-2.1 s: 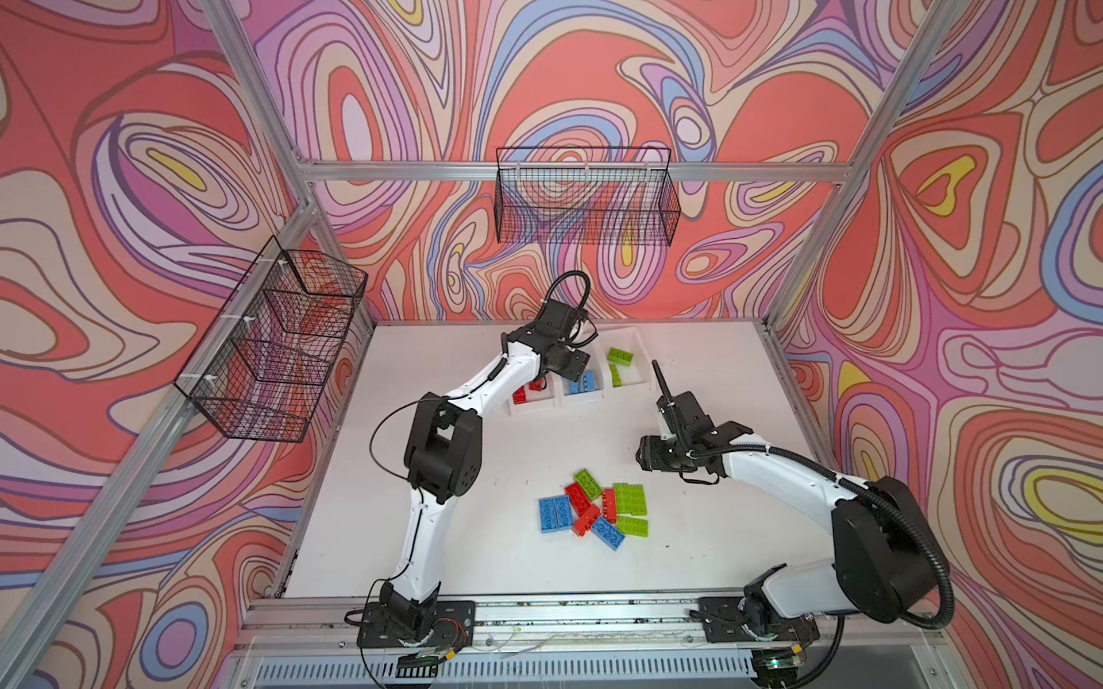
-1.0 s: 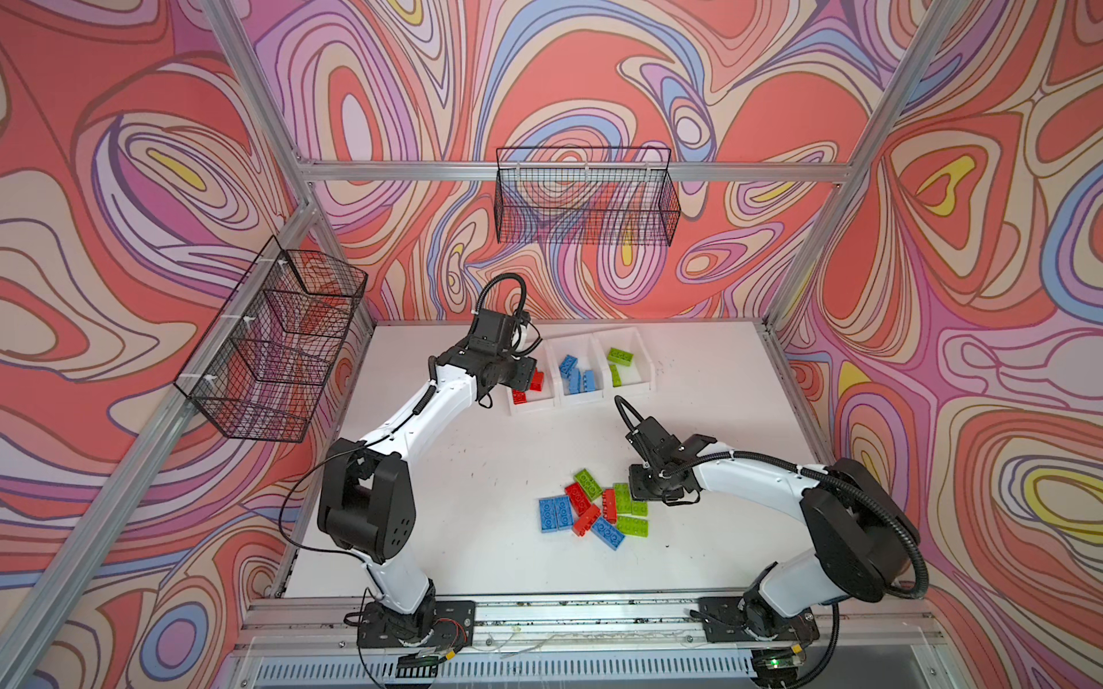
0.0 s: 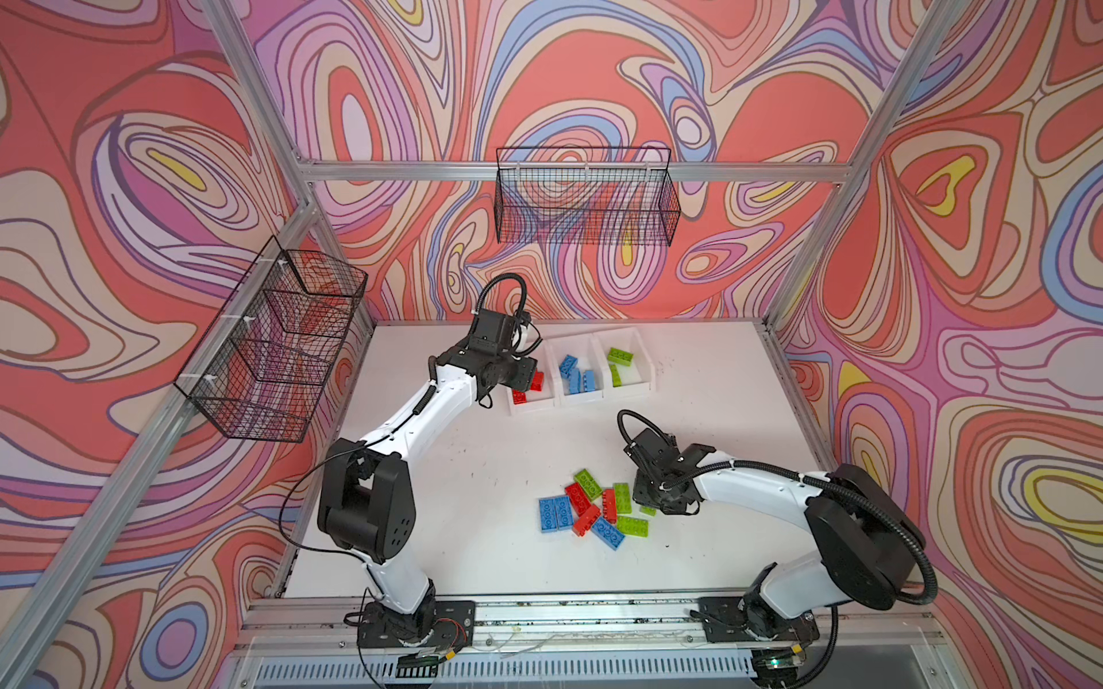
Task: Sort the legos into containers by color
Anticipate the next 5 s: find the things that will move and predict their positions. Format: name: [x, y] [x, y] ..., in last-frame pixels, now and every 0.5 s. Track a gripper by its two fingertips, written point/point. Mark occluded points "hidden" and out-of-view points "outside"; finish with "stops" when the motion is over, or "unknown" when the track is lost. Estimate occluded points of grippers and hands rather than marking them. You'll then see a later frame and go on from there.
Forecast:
green lego brick: [648, 501] [643, 428] [635, 377] stops
robot's left gripper: [512, 361]/[535, 369] [512, 370]/[534, 377] [525, 434]/[549, 438] [527, 474]/[551, 473] [527, 495]/[553, 493] [527, 510]/[552, 508] [518, 506]/[535, 504] [519, 498]/[545, 497] [527, 508]/[546, 505] [537, 457]/[550, 456] [575, 369]/[586, 370]
robot's right gripper: [642, 495]/[658, 500] [637, 443]/[648, 446] [629, 363]/[639, 364] [622, 356]/[632, 357] [616, 354]/[638, 355] [620, 345]/[640, 346] [620, 350]/[640, 352] [622, 352]/[643, 353] [625, 354]/[646, 355] [632, 375]/[653, 376] [625, 420]/[646, 419]

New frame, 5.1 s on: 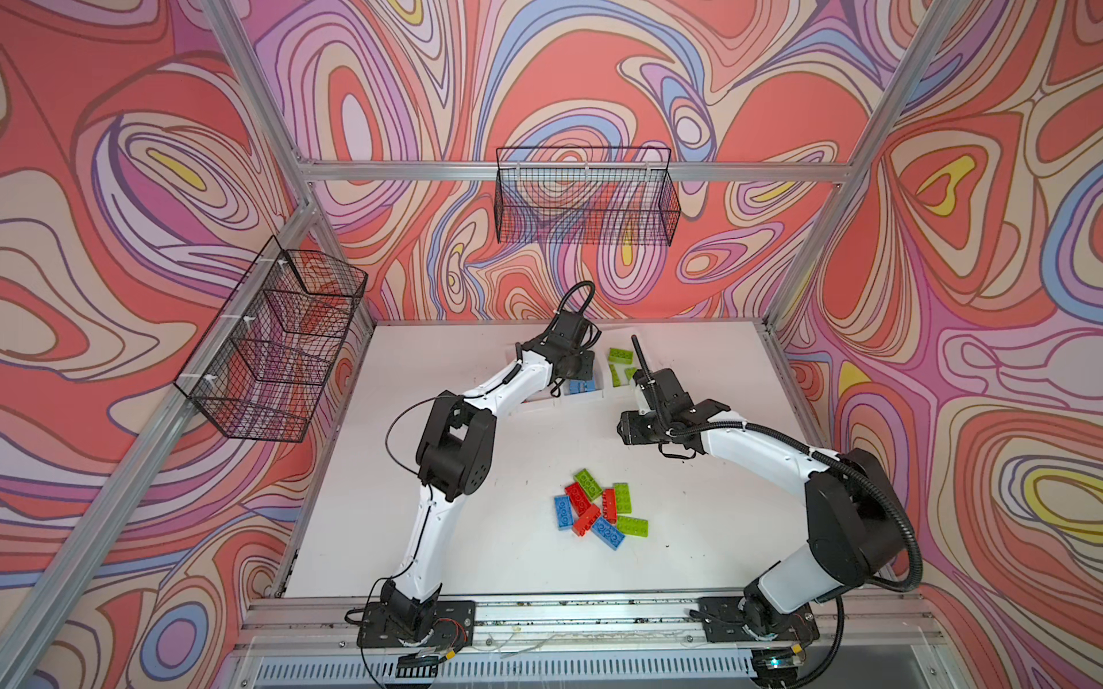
green lego brick: [588, 484] [588, 484] [588, 483] [594, 478] [607, 465] [610, 463] [621, 457] hidden hidden hidden [622, 374]
red lego brick: [577, 498] [577, 498] [577, 494] [580, 481] [591, 463] stops
robot's left gripper: [579, 361]/[590, 362] [539, 338]/[566, 339] [484, 365]/[511, 365] [488, 362]/[515, 363] [490, 362]/[516, 363] [491, 363]/[516, 363] [491, 363]/[516, 363] [491, 363]/[517, 363] [498, 384]/[524, 386] [540, 421]/[565, 426] [566, 451]/[593, 453]
robot's right gripper: [619, 429]/[639, 428] [592, 473]/[614, 463] [579, 494]/[597, 481] [582, 476]/[599, 467] [595, 460]/[616, 453] [607, 462]/[623, 457] [622, 454]/[632, 452] [616, 454]/[638, 448] [618, 457]/[632, 452] [626, 406]/[637, 405] [617, 355]/[630, 355]

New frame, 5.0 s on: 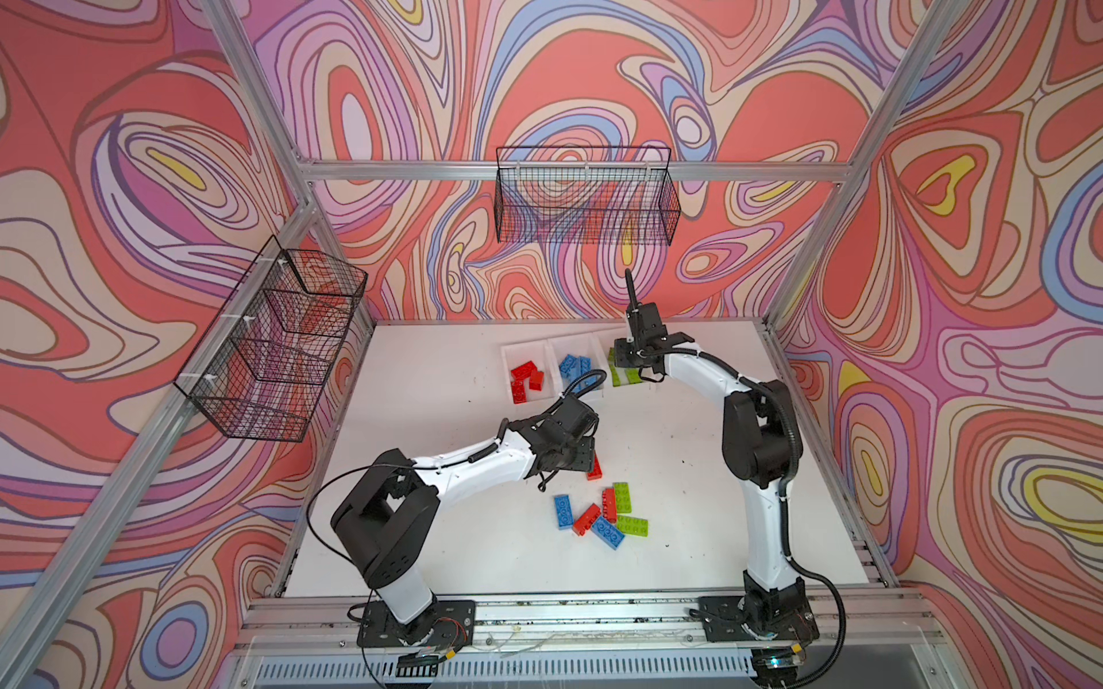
red lego brick: [591, 463] [591, 463] [589, 463] [577, 451] [562, 432] hidden [533, 374] stops
green lego brick: [622, 498] [622, 498] [622, 498] [622, 498] [622, 498] [622, 498] [622, 498] [622, 498] [623, 498] [631, 478] [643, 393]
robot's left gripper: [564, 451]/[592, 452] [574, 459]/[601, 460] [583, 458]/[605, 459] [586, 456]/[595, 456] [535, 387]/[545, 387] [516, 358]/[529, 357] [505, 354]/[530, 355] [497, 359]/[523, 361] [499, 359]/[525, 362] [500, 360]/[525, 362] [504, 401]/[529, 403]
robot's right gripper: [618, 354]/[629, 354] [615, 357]/[634, 357] [637, 358]/[658, 359] [647, 384]/[667, 386] [651, 417]/[670, 420] [620, 452]/[641, 451] [606, 480]/[627, 477] [619, 497]/[640, 495] [612, 498]/[633, 496] [623, 488]/[636, 487] [640, 376]/[652, 378]

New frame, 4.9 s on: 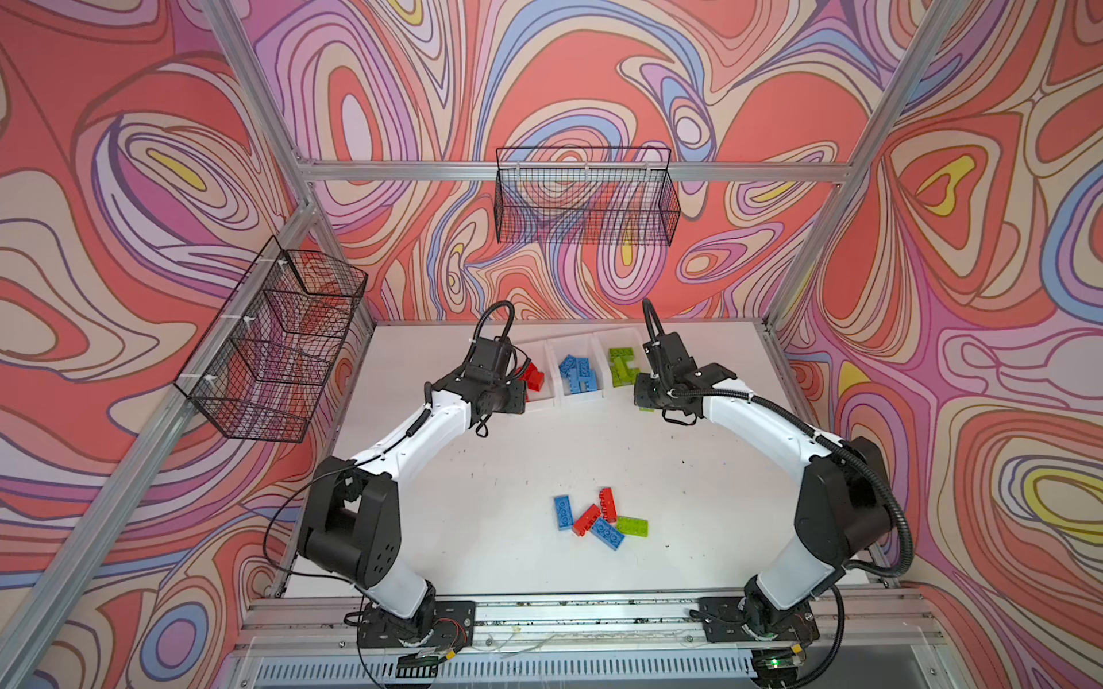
green lego brick: [646, 400] [629, 365] stops
blue lego brick: [564, 512] [564, 512] [564, 512] [564, 512] [564, 512] [564, 462] [564, 413] [564, 363] stops
robot's left gripper: [500, 391]/[525, 392] [525, 449]/[552, 451] [540, 481]/[568, 481] [550, 500]/[577, 501] [561, 505]/[576, 506] [562, 448]/[573, 448] [586, 359]/[597, 360] [557, 344]/[579, 344] [531, 329]/[561, 333] [483, 373]/[513, 376] [488, 371]/[518, 375]
robot's right gripper: [640, 394]/[652, 395] [631, 355]/[642, 355] [624, 350]/[645, 350] [629, 344]/[650, 344] [636, 360]/[656, 361] [644, 382]/[665, 383] [640, 423]/[660, 425] [619, 443]/[640, 444] [615, 467]/[637, 465] [609, 496]/[631, 494] [600, 506]/[618, 503]

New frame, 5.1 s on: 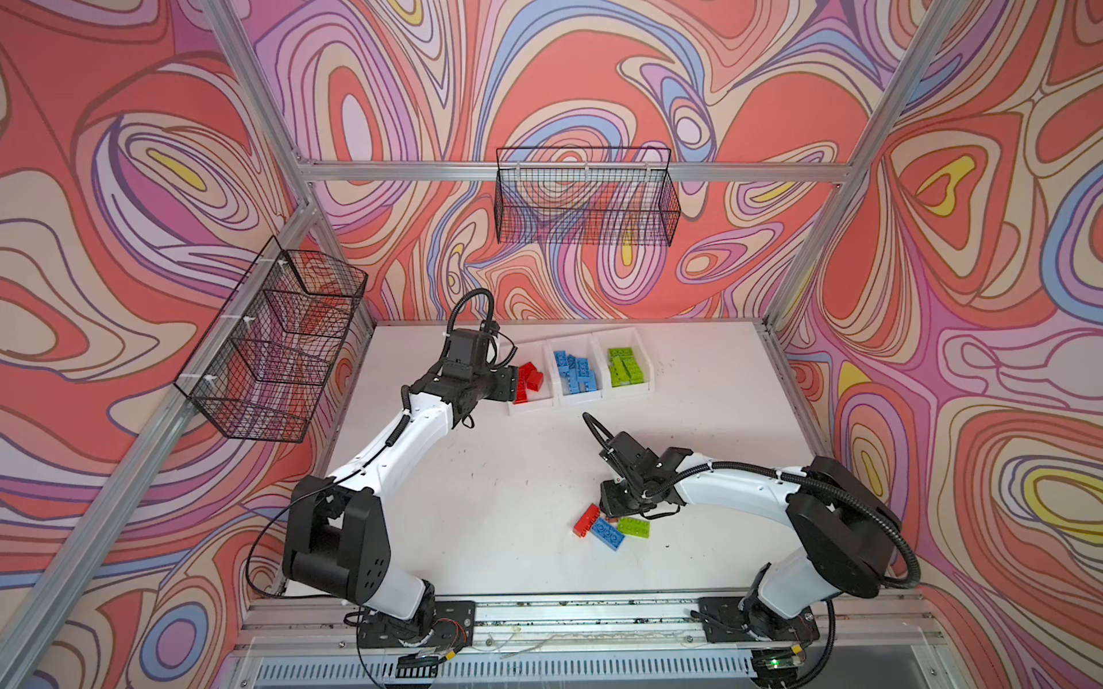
red lego brick: [607, 505] [601, 481] hidden [530, 374] stops
robot's left gripper: [488, 371]/[518, 375] [490, 371]/[518, 375] [475, 386]/[505, 390] [478, 424]/[510, 432] [527, 460]/[557, 477] [570, 492]/[599, 513] [574, 506]/[601, 526] [575, 510]/[588, 518] [567, 501]/[590, 516] [581, 503]/[593, 515] [575, 499]/[582, 506]
robot's right gripper: [602, 508]/[618, 505] [595, 477]/[603, 476] [555, 375]/[563, 375] [523, 360]/[541, 358] [563, 344]/[583, 344] [602, 351]/[623, 353] [613, 354]/[634, 357] [615, 357]/[635, 360] stops

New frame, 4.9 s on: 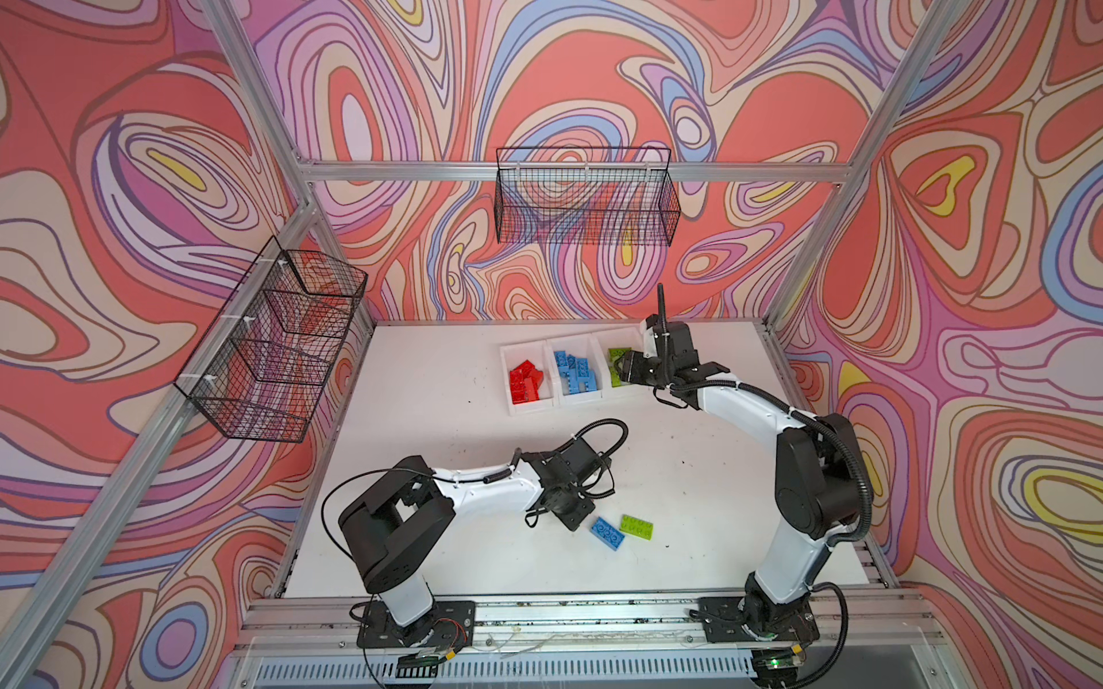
blue lego brick: [607, 532] [607, 532] [607, 532] [607, 532] [606, 532] [605, 531] [598, 439] [587, 382] stops
robot's left gripper: [578, 505]/[584, 512] [549, 429]/[557, 433] [534, 360]/[546, 362] [500, 359]/[529, 362] [497, 354]/[526, 359] [499, 354]/[527, 359] [498, 357]/[526, 361] [527, 375]/[554, 391] [577, 409]/[597, 439] [638, 477]/[640, 514] [636, 503]/[632, 536]
robot's right gripper: [616, 364]/[635, 367] [621, 383]/[639, 385] [619, 431]/[638, 430] [597, 486]/[618, 476] [591, 530]/[610, 514] [595, 530]/[605, 522] [588, 443]/[599, 440] [578, 354]/[592, 354] [603, 356]/[625, 357] [666, 362]/[690, 368] [678, 372]/[701, 379]

